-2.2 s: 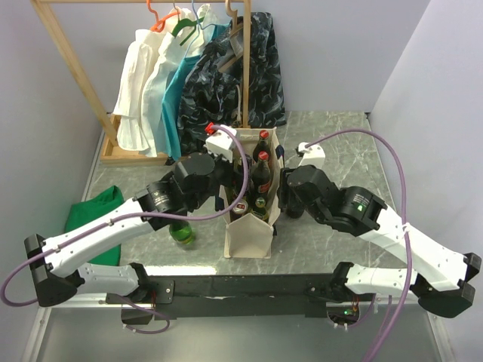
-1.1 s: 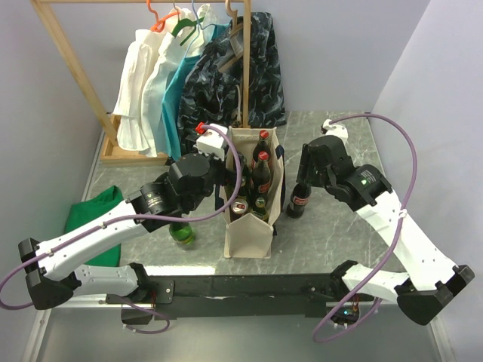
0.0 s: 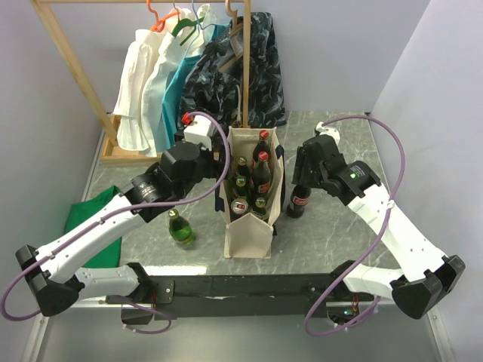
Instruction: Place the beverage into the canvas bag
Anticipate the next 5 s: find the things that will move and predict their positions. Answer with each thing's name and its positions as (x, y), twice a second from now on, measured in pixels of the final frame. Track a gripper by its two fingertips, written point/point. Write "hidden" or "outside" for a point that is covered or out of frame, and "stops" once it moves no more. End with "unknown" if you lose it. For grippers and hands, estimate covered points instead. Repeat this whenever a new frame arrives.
cola bottle with red cap: (299, 198) (299, 198) (299, 198) (299, 198) (299, 198) (300, 199) (303, 200) (304, 199) (305, 193) (307, 188) (308, 183)
robot's right gripper: (296, 176)/(316, 178) (296, 177)/(313, 179) (301, 178)/(311, 179) (301, 178)/(311, 178) (301, 178)/(311, 178) (302, 178)/(312, 179) (305, 181)/(315, 182) (306, 179)/(317, 179) (308, 173)/(318, 173) (310, 167)/(321, 167) (312, 162)/(323, 162)

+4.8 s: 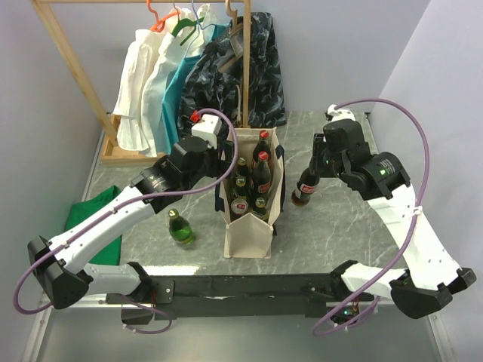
cola bottle with red cap: (308, 184) (310, 180) (312, 172) (320, 162) (321, 155) (319, 151) (300, 157) (276, 161) (263, 165) (250, 171) (240, 180)
robot's left gripper: (208, 154)/(235, 160) (205, 156)/(233, 162) (199, 158)/(226, 164) (203, 176)/(228, 185) (210, 195)/(219, 199) (217, 197)/(217, 197) stops
robot's right gripper: (311, 163)/(322, 164) (315, 159)/(326, 159) (318, 151)/(330, 151) (329, 138)/(341, 137) (328, 126)/(340, 125) (326, 121)/(338, 119) (314, 122)/(325, 119) (276, 131)/(287, 126) (257, 137)/(268, 130) (241, 147)/(251, 138) (230, 155)/(240, 145)

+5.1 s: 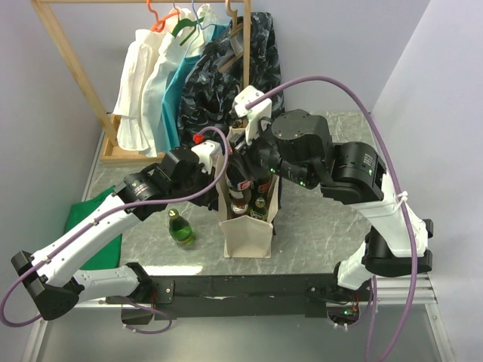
cola bottle with red cap: (239, 182) (236, 193) (235, 200) (235, 204) (236, 209) (237, 213) hidden hidden hidden hidden hidden
robot's left gripper: (217, 195)/(217, 195) (217, 193)/(217, 193) (212, 194)/(212, 194) (211, 194)/(211, 194) (212, 193)/(212, 193) (213, 192)/(213, 192) (213, 192)/(213, 192) (213, 182)/(215, 183) (212, 179)/(215, 181) (207, 176)/(217, 179) (205, 174)/(217, 177)
robot's right gripper: (228, 157)/(237, 147) (222, 172)/(231, 163) (226, 180)/(235, 171) (224, 186)/(233, 178) (227, 194)/(236, 186) (227, 204)/(235, 196) (226, 210)/(234, 202) (227, 214)/(235, 206) (228, 214)/(236, 207) stops

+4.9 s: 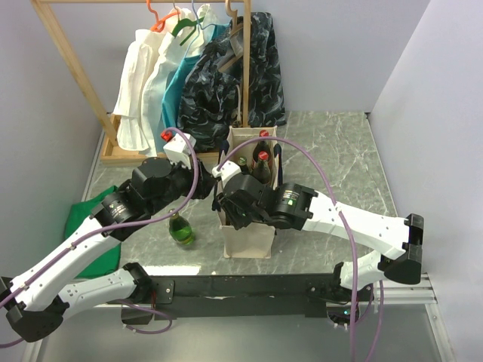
robot's left gripper: (206, 174)/(217, 178) (204, 173)/(217, 177) (204, 173)/(217, 177) (204, 172)/(217, 176) (205, 173)/(218, 176) (205, 172)/(218, 176) (202, 171)/(216, 174) (184, 176)/(202, 180) (171, 199)/(189, 200) (164, 206)/(184, 206) (162, 214)/(181, 214)
robot's right gripper: (227, 218)/(235, 211) (227, 218)/(235, 211) (222, 220)/(234, 210) (222, 218)/(236, 207) (222, 212)/(237, 202) (227, 207)/(242, 198) (235, 195)/(251, 188) (261, 170)/(279, 167) (267, 166)/(286, 164) (266, 169)/(284, 166) (264, 171)/(283, 168)

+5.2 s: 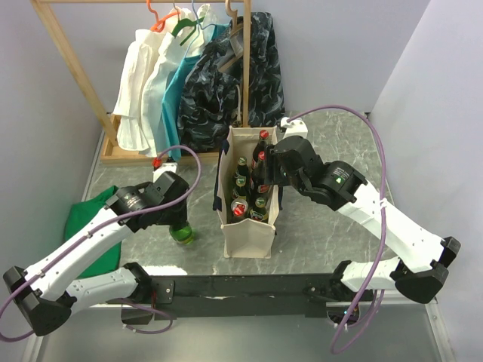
green glass bottle: (180, 228) (180, 228) (181, 228) (181, 226) (182, 221) (183, 214) (182, 205) (180, 196) (181, 185) (182, 177) (187, 173)
robot's left gripper: (163, 217)/(182, 216) (170, 213)/(185, 213) (172, 213)/(181, 213) (174, 209)/(183, 210) (175, 205)/(184, 205) (175, 198)/(184, 199) (174, 186)/(183, 187) (173, 176)/(183, 177) (172, 169)/(182, 170) (174, 153)/(184, 155) (178, 149)/(188, 150)
robot's right gripper: (264, 171)/(283, 169) (264, 171)/(283, 169) (264, 171)/(283, 169) (264, 171)/(284, 169) (264, 171)/(283, 169) (263, 172)/(282, 170) (265, 179)/(284, 176) (271, 189)/(278, 188) (275, 193)/(275, 193) (280, 194)/(280, 194) (284, 194)/(284, 194)

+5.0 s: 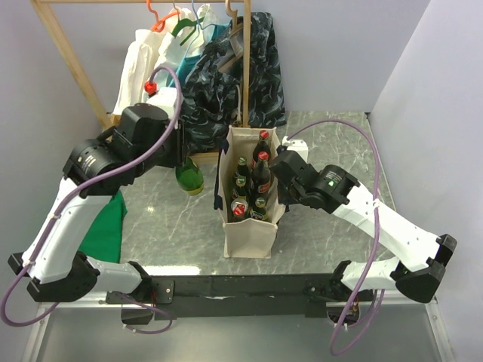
green glass bottle: (187, 173) (199, 174) (210, 175) (222, 173) (236, 171) (245, 181) (253, 191) (257, 200) (260, 207) (260, 210) (260, 215)
robot's left gripper: (178, 148)/(188, 150) (190, 148)/(200, 151) (204, 147)/(213, 151) (221, 143)/(229, 148) (234, 140)/(243, 145) (247, 146)/(255, 151) (258, 167)/(265, 173) (264, 177)/(271, 183) (263, 183)/(269, 189) (263, 186)/(269, 192) (263, 193)/(269, 199)
robot's right gripper: (284, 194)/(284, 194) (283, 194)/(283, 194) (281, 193)/(281, 193) (280, 193)/(280, 193) (281, 193)/(281, 193) (280, 193)/(280, 193) (280, 193)/(280, 193) (281, 193)/(281, 193) (278, 190)/(282, 190) (276, 183)/(290, 183) (280, 183)/(293, 184)

